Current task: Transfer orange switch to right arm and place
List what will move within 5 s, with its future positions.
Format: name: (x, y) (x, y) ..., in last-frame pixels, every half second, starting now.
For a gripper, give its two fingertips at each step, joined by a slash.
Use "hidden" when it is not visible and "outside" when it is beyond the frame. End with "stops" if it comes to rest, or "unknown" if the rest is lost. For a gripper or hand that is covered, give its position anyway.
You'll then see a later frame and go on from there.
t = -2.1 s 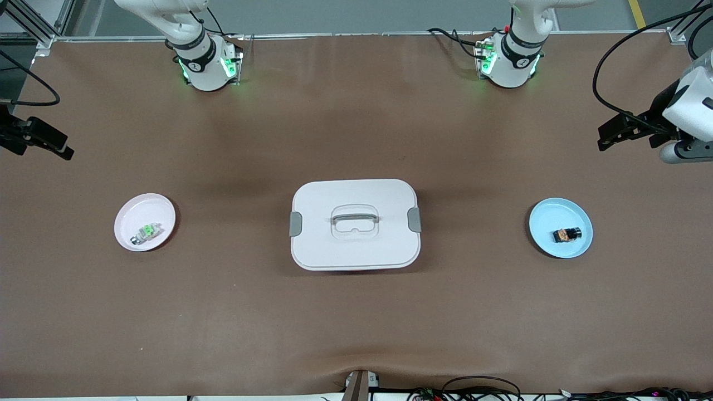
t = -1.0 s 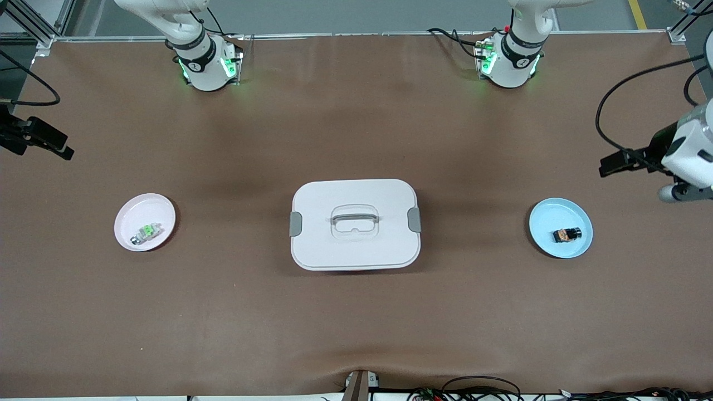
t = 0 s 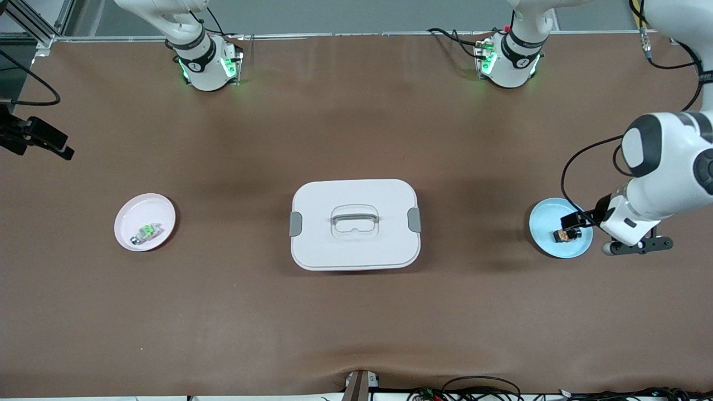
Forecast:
orange and black switch: (567, 235) (567, 235) (567, 235) (567, 235) (567, 235) (567, 235) (567, 235) (553, 233) (516, 231) (467, 230) (418, 227)
robot's left gripper: (565, 228)/(599, 224) (564, 241)/(596, 239) (557, 240)/(587, 239) (557, 238)/(587, 237) (555, 237)/(585, 236) (555, 237)/(580, 236) (559, 239)/(582, 239) (548, 237)/(573, 236) (507, 236)/(530, 230) (456, 235)/(475, 220) (409, 235)/(422, 213)
robot's right gripper: (26, 151)/(70, 156) (26, 151)/(70, 156) (25, 151)/(69, 156) (25, 151)/(69, 156) (25, 151)/(69, 156) (25, 150)/(69, 155) (27, 150)/(71, 154) (36, 152)/(80, 155) (51, 157)/(94, 159) (114, 149)/(154, 151) (189, 138)/(222, 140)

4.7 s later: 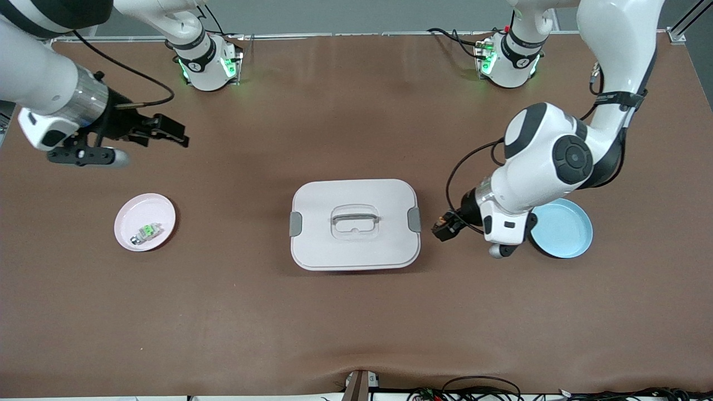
orange and black switch: (443, 229) (402, 226) (371, 210) (348, 196) (337, 189) (328, 186) (327, 185) stops
robot's left gripper: (435, 234)/(452, 216) (396, 233)/(408, 210) (365, 217)/(377, 194) (340, 204)/(353, 181) (330, 196)/(344, 174) (324, 190)/(339, 169) (321, 194)/(335, 172) stops
robot's right gripper: (152, 142)/(189, 142) (236, 134)/(269, 135) (284, 131)/(310, 131) (299, 153)/(322, 150) (303, 175)/(327, 173) (310, 182)/(332, 182) (320, 179)/(342, 179) (325, 176)/(348, 176) (325, 181)/(343, 181) (332, 182)/(341, 182) (332, 180)/(341, 180)

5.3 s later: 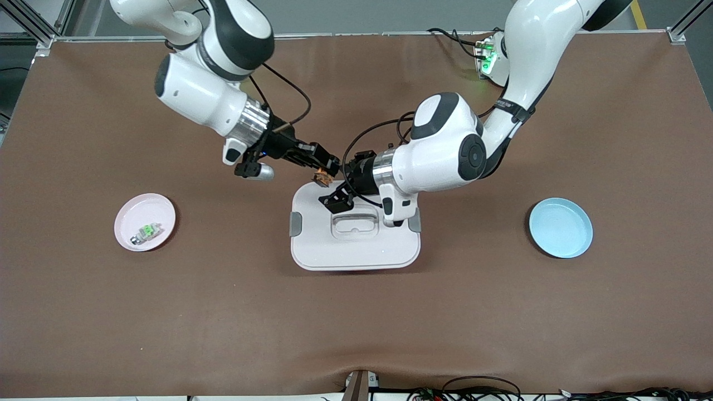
orange and black switch: (322, 177) (255, 154) (152, 165) (84, 192) (90, 219) (109, 216) (123, 213) (130, 210) (136, 208) stops
robot's left gripper: (321, 200)/(339, 171) (355, 222)/(373, 193) (417, 236)/(439, 210) (480, 250)/(507, 227) (535, 239)/(571, 223) (576, 203)/(620, 189) (597, 190)/(644, 182) (598, 170)/(643, 164) (608, 155)/(654, 150) (599, 151)/(644, 147) (594, 148)/(640, 147)
robot's right gripper: (329, 170)/(337, 170) (261, 145)/(271, 143) (146, 159)/(158, 152) (72, 195)/(83, 184) (81, 225)/(89, 214) (105, 223)/(109, 213) (114, 221)/(117, 211) (125, 218)/(127, 208) (132, 215)/(133, 205) (133, 215)/(135, 205) (124, 225)/(129, 200)

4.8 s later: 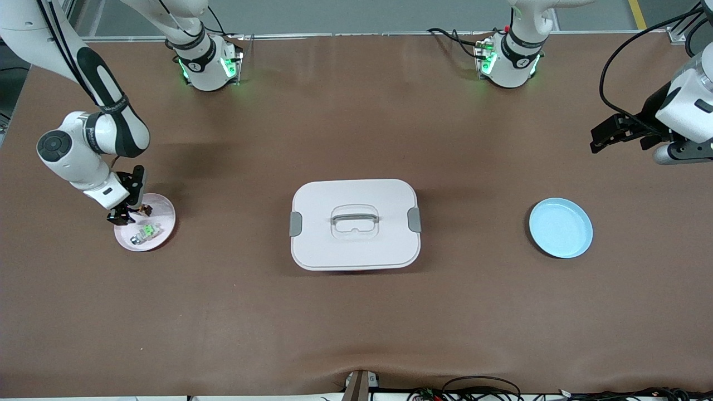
robot's left gripper: (594, 149)/(640, 146) (598, 146)/(646, 145) (600, 131)/(649, 131) (598, 128)/(646, 128) (598, 130)/(646, 129) (597, 131)/(645, 130) (597, 131)/(645, 130) (595, 131)/(641, 131) (594, 134)/(641, 134) (594, 139)/(641, 139) (598, 143)/(646, 143)
robot's right gripper: (130, 221)/(134, 201) (109, 230)/(116, 204) (92, 229)/(103, 201) (82, 203)/(107, 176) (62, 191)/(102, 177) (56, 179)/(97, 177) (25, 175)/(71, 174) (12, 167)/(61, 167) (1, 163)/(50, 165) (10, 153)/(57, 155) (15, 153)/(62, 155)

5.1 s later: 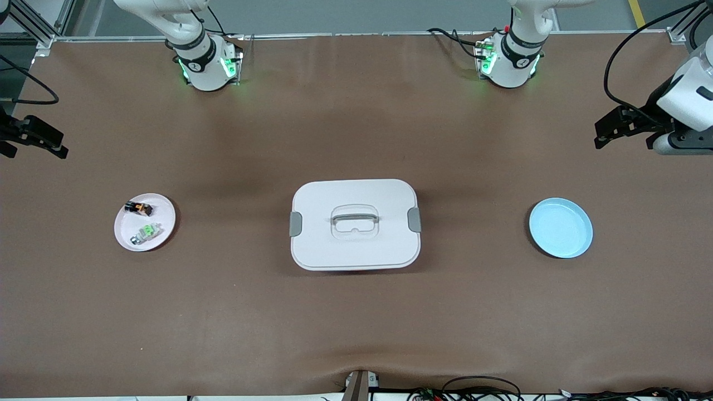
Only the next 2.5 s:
robot's right gripper: (17, 154)/(64, 155) (14, 154)/(61, 155) (8, 141)/(55, 144) (11, 136)/(57, 140) stops

